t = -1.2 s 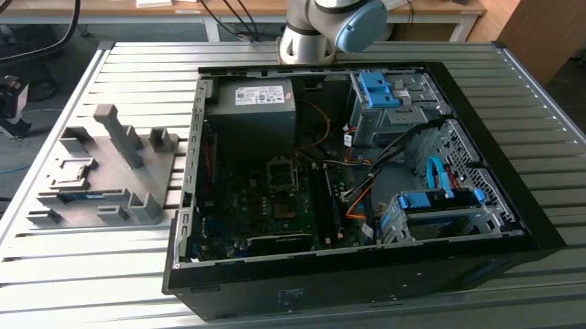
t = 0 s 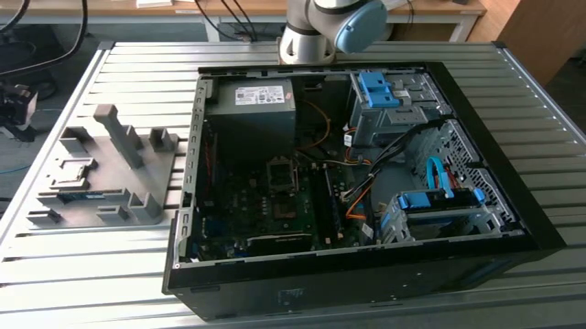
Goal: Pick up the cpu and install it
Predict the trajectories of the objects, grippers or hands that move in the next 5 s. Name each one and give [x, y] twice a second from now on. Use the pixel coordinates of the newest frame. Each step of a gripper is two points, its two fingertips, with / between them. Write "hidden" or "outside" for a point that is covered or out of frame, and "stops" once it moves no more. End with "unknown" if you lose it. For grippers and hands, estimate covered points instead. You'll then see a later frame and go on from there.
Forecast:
gripper: [37, 143]/[37, 143] [48, 146]/[48, 146] [50, 147]/[50, 147] [52, 149]/[51, 149] [55, 148]/[55, 148] [59, 150]/[59, 150] [61, 154]/[61, 154] [64, 158]/[64, 158] stops

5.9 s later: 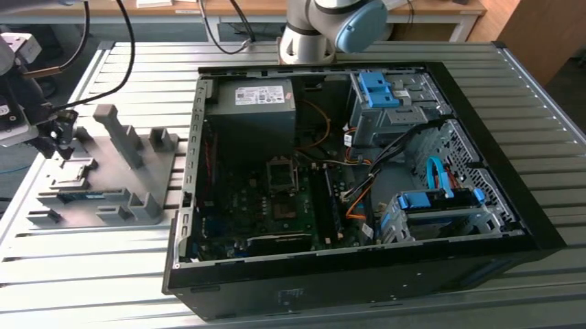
gripper: [73, 160]/[59, 160] [78, 159]/[52, 160] [80, 159]/[50, 159] [80, 159]/[50, 160] [81, 160]/[51, 161] [82, 161]/[52, 162] [83, 162]/[53, 162] [83, 163]/[54, 163] stops

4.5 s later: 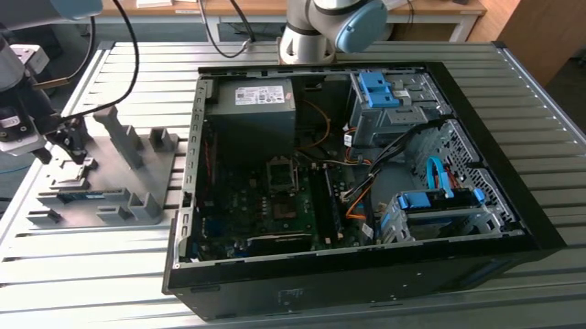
gripper: [85, 165]/[57, 166] [86, 166]/[58, 166] [88, 167]/[59, 168] [89, 169]/[61, 170] [92, 171]/[64, 172] [93, 172]/[65, 174] [93, 175]/[65, 176] stops

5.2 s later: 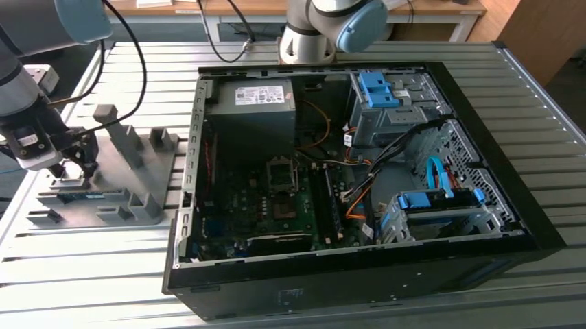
square silver CPU: [70, 173] [70, 173] [70, 173] [70, 173] [70, 173] [70, 173] [70, 173] [70, 172] [66, 168] [63, 164] [61, 162]
gripper: [96, 176]/[68, 178] [95, 176]/[67, 178] [93, 177]/[66, 179] [93, 177]/[65, 179] [93, 177]/[66, 179] [90, 177]/[69, 179] [90, 177]/[69, 179] [90, 177]/[69, 179] [87, 174]/[65, 175] [83, 170]/[61, 171] [81, 167]/[58, 169]

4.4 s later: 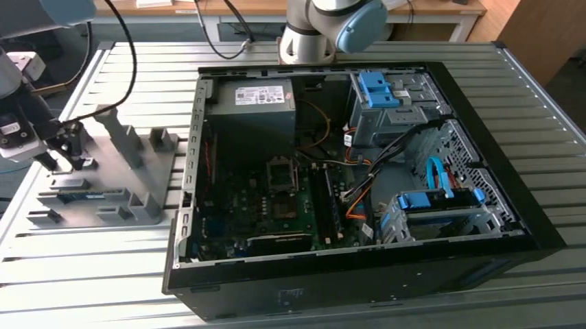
square silver CPU: [63, 164] [61, 163] [60, 161] [58, 159] [56, 157] [55, 156] [54, 155] [53, 154] [52, 152] [49, 150] [47, 147]
gripper: [84, 171]/[62, 172] [81, 168]/[59, 169] [80, 166]/[57, 168] [78, 164]/[55, 166] [77, 163]/[54, 164] [76, 162]/[53, 163] [75, 161]/[52, 162] [74, 160]/[50, 161] [73, 159]/[49, 160] [71, 157]/[47, 158] [68, 154]/[44, 155]

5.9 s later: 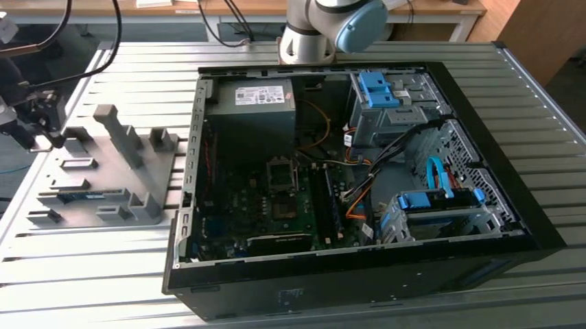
square silver CPU: [43, 143] [41, 141] [39, 138] [36, 135] [34, 133] [31, 131] [29, 129] [27, 127] [25, 124] [23, 122] [21, 120]
gripper: [64, 150]/[40, 151] [62, 148]/[38, 149] [60, 145]/[35, 147] [58, 143]/[33, 144] [56, 141]/[31, 142] [54, 139]/[29, 140] [52, 137]/[27, 138] [50, 135]/[25, 137] [48, 133]/[22, 134] [46, 131]/[20, 132] [44, 129]/[18, 130]

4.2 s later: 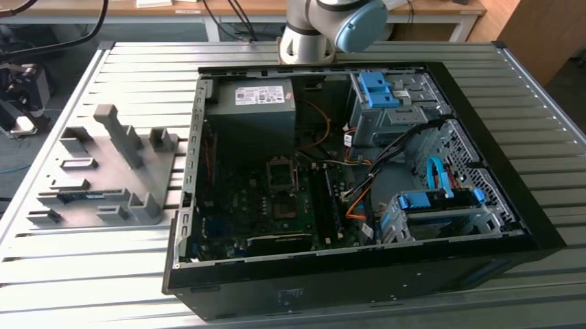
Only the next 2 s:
gripper: [47, 132]/[21, 133] [45, 130]/[19, 131] [43, 128]/[17, 129] [42, 126]/[15, 127] [40, 124]/[13, 125]

